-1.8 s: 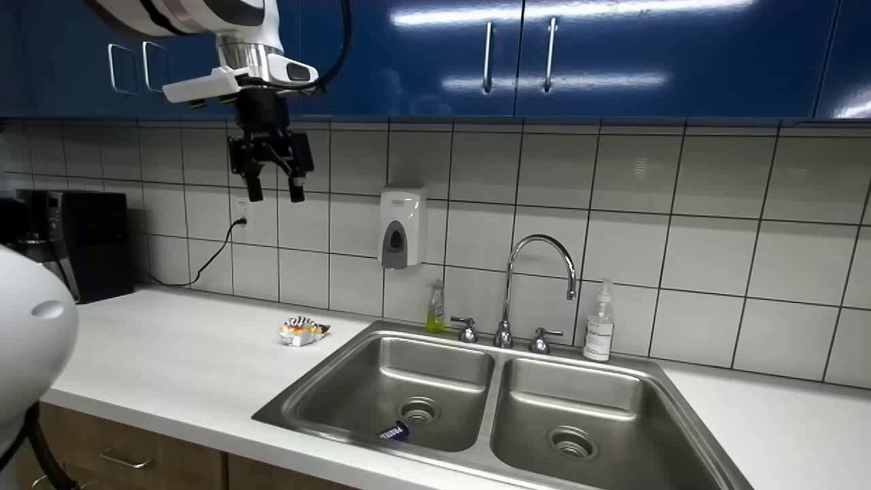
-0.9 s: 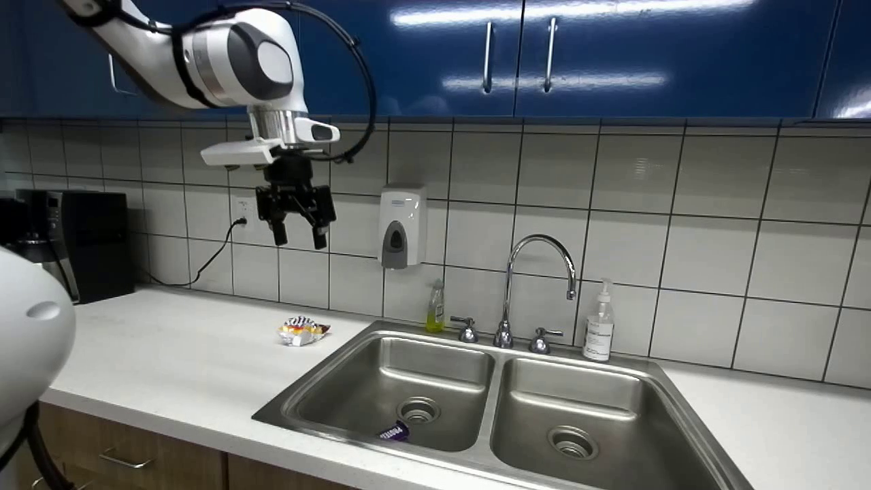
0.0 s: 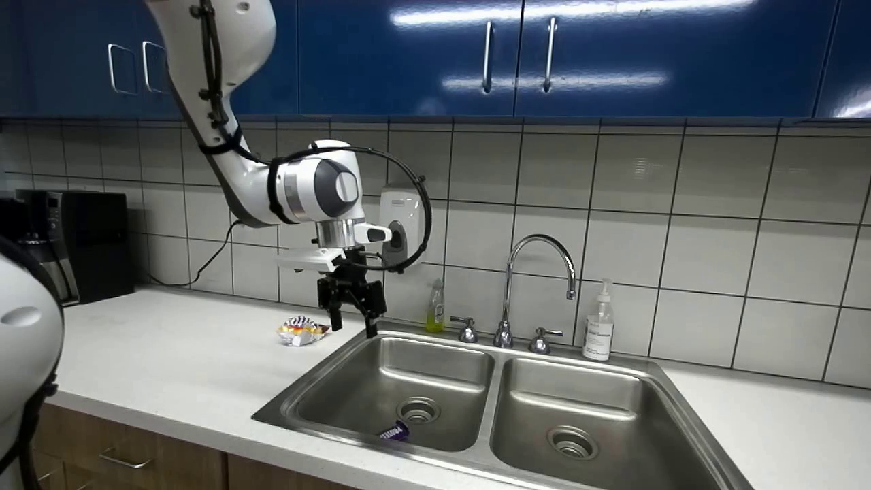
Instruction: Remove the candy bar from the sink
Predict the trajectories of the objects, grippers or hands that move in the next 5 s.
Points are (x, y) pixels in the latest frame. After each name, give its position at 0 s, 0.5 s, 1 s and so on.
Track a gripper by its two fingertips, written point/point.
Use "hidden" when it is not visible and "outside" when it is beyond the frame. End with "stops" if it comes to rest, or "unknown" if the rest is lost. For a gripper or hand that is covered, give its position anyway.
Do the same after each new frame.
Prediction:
gripper: (373, 337)/(339, 332) (370, 371)/(338, 362) (375, 390)/(345, 379) (383, 406)/(355, 395) (389, 425)/(361, 413) (394, 429)/(366, 418) (394, 429)/(366, 418) (394, 433)/(366, 422) (393, 440)/(365, 429) stops

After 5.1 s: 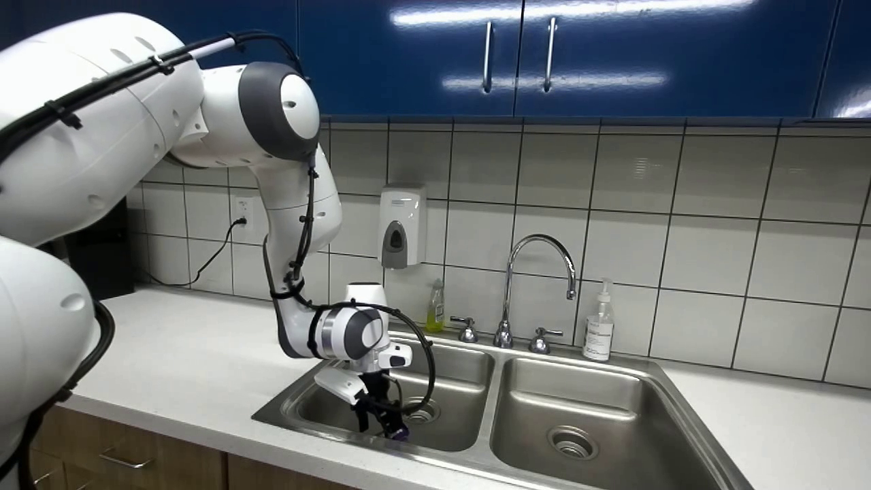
purple candy bar: (389, 434) (389, 434) (389, 434) (389, 434) (389, 423) (389, 406) (378, 392) (361, 380) (335, 372) (303, 368) (271, 364)
gripper: (391, 445)/(365, 432) (393, 446)/(367, 433) (390, 445)/(377, 438) (390, 444)/(378, 438) (397, 428)/(385, 422) (401, 409)/(389, 405) (393, 394)/(379, 392) (373, 383)/(358, 382) (348, 371)/(332, 371) (313, 366)/(294, 367) (283, 362)/(263, 364)

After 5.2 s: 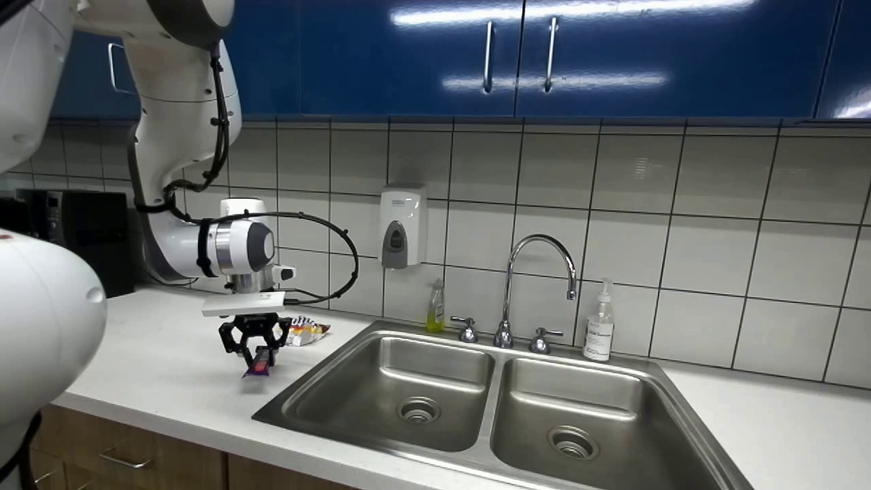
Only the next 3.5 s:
purple candy bar: (259, 362) (245, 378) stops
gripper: (272, 364)/(252, 366) (261, 372)/(238, 376) (274, 366)/(229, 372) (282, 358)/(239, 364) (299, 350)/(257, 355) (330, 353)/(291, 355) (371, 358)/(335, 357) (398, 362)/(365, 360)

